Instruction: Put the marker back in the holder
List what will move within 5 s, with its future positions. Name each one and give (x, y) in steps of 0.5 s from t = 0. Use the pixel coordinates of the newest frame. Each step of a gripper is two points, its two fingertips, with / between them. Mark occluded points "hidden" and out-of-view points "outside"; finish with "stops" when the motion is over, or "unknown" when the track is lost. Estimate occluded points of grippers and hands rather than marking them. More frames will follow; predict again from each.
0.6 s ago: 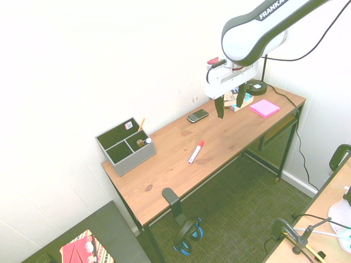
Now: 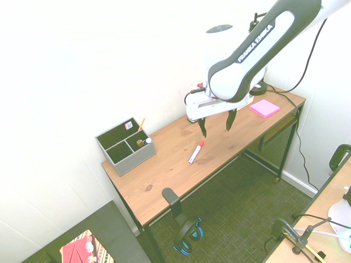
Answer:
white marker with red cap: (196, 152) (196, 152) (196, 152) (191, 151) (182, 149) (167, 141) (119, 113) (105, 122) (104, 130) (108, 135) (110, 138)
robot gripper: (206, 138)/(228, 131) (190, 151)/(211, 147) (179, 161)/(197, 159) (181, 163)/(191, 162) (181, 162)/(186, 162) (165, 155)/(170, 154) (111, 128)/(116, 130) (95, 136)/(100, 139) (94, 142)/(99, 146) (98, 146)/(103, 150) (101, 148)/(106, 152)

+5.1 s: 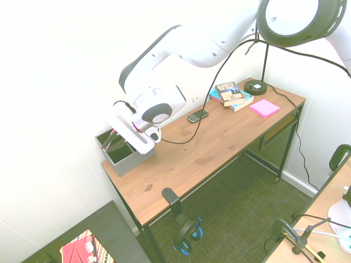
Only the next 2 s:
robot gripper: (101, 148)/(106, 152) (97, 145)/(105, 152) (90, 143)/(104, 151) (86, 147)/(115, 148) (145, 139)/(168, 127)

